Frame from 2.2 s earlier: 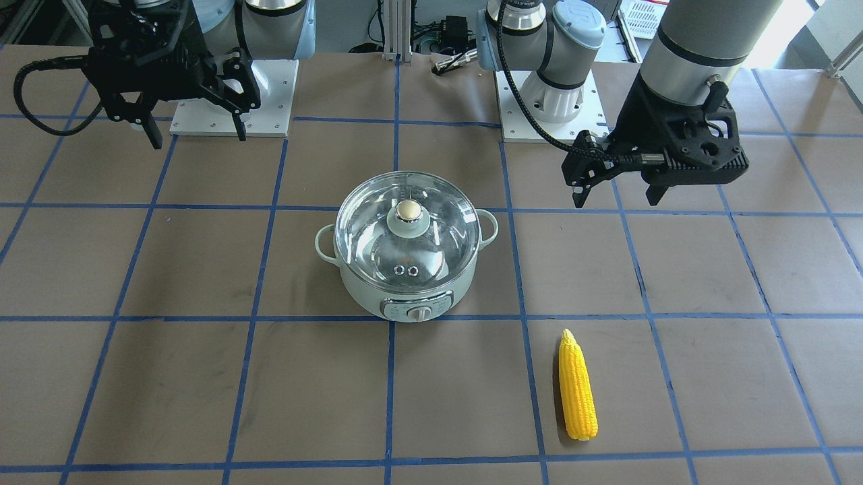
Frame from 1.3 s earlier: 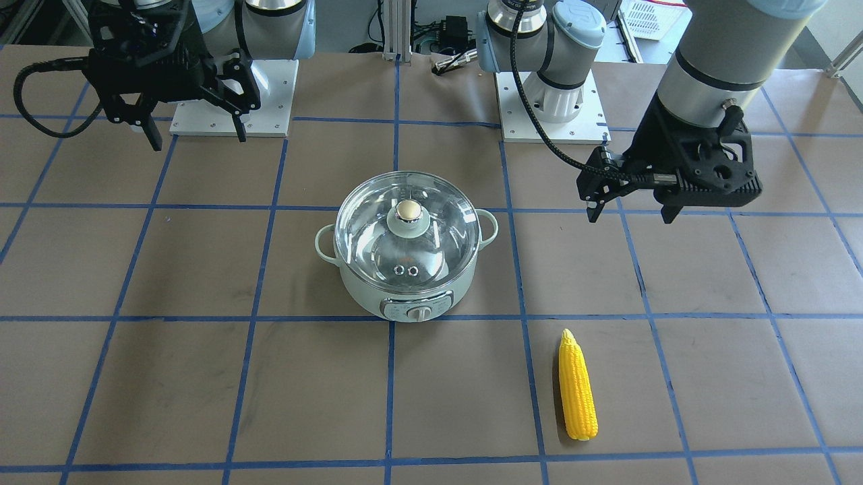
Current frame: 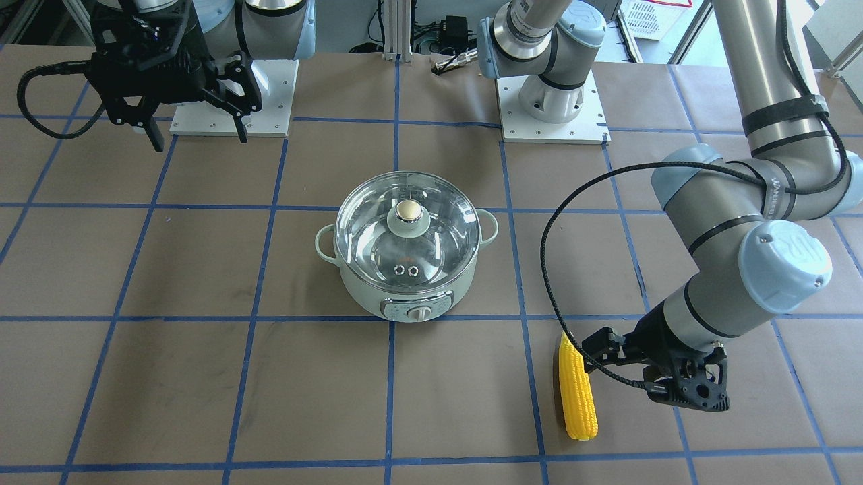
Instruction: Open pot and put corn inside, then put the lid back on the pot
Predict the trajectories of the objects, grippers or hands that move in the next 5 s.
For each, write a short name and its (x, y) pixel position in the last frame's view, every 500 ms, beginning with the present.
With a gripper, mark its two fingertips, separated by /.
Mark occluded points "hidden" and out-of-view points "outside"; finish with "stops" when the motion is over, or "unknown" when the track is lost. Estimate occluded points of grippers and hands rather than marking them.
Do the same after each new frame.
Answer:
glass pot lid with knob: (407, 225) (407, 225) (407, 225) (407, 225) (407, 225) (407, 225) (407, 225) (408, 226) (411, 227) (352, 234) (266, 243)
yellow corn cob: (577, 387) (577, 387) (577, 387) (581, 386) (584, 385) (591, 378) (605, 361) (614, 344) (617, 328) (571, 304) (502, 275)
robot's left gripper: (642, 376)/(588, 367) (624, 393)/(574, 386) (616, 396)/(568, 390) (610, 394)/(564, 394) (606, 393)/(564, 396) (596, 395)/(575, 397) (613, 378)/(591, 379) (622, 356)/(603, 357) (625, 338)/(606, 339) (610, 324)/(590, 325) (542, 299)/(522, 300)
robot's right gripper: (240, 141)/(161, 146) (274, 160)/(201, 162) (380, 196)/(315, 194) (426, 213)/(369, 206) (429, 223)/(374, 215) (428, 225)/(374, 217) (428, 226)/(375, 219) (421, 229)/(386, 224) (419, 229)/(391, 226) (419, 224)/(388, 221) (314, 229)/(279, 228)

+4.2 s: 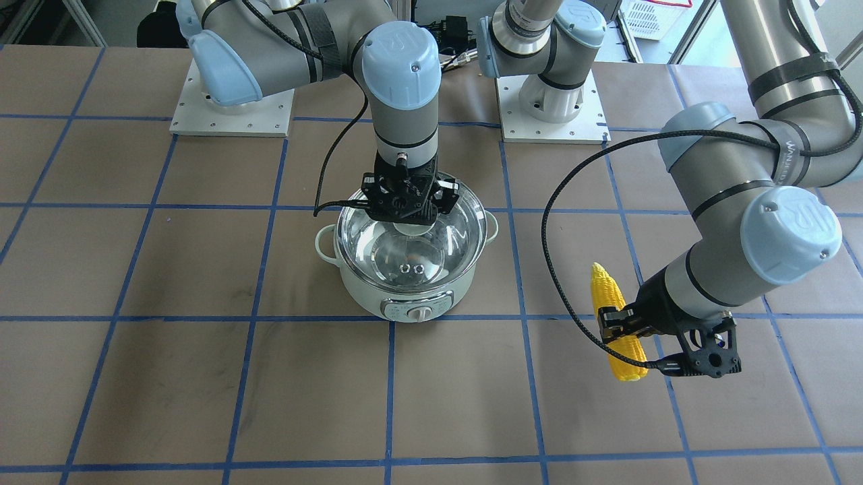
glass pot lid with knob: (411, 228) (325, 237) (239, 246) (178, 252) (172, 251) (170, 251) (176, 250) (218, 242) (296, 236) (374, 230) (415, 226)
yellow corn cob: (618, 323) (549, 295) (480, 266) (430, 247) (419, 250) stops
robot's left gripper: (623, 336)/(604, 338) (597, 315)/(577, 316) (506, 286)/(486, 288) (429, 250)/(409, 251) (426, 238)/(407, 238) (428, 245)/(399, 246) (453, 243)/(400, 244) (550, 256)/(488, 258) (640, 225)/(571, 227) (657, 200)/(585, 203) (649, 198)/(578, 201)
robot's right gripper: (424, 227)/(396, 224) (399, 225)/(367, 222) (263, 232)/(226, 232) (173, 238)/(135, 241) (172, 237)/(134, 240) (172, 237)/(134, 239) (175, 236)/(137, 238) (225, 228)/(188, 227) (340, 210)/(305, 207) (418, 213)/(387, 210) (428, 217)/(399, 215)

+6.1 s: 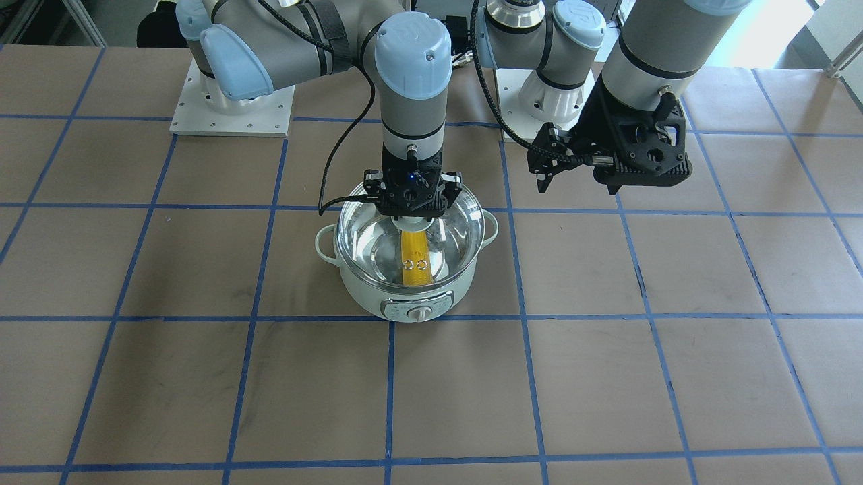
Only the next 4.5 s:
robot's right gripper: (425, 223)/(396, 221) (420, 226)/(391, 223) (420, 226)/(391, 223) (420, 226)/(391, 224) (421, 230)/(392, 227) (427, 230)/(377, 227) (352, 220)/(286, 223) (246, 156)/(168, 165) (236, 145)/(157, 155) (237, 142)/(159, 151)

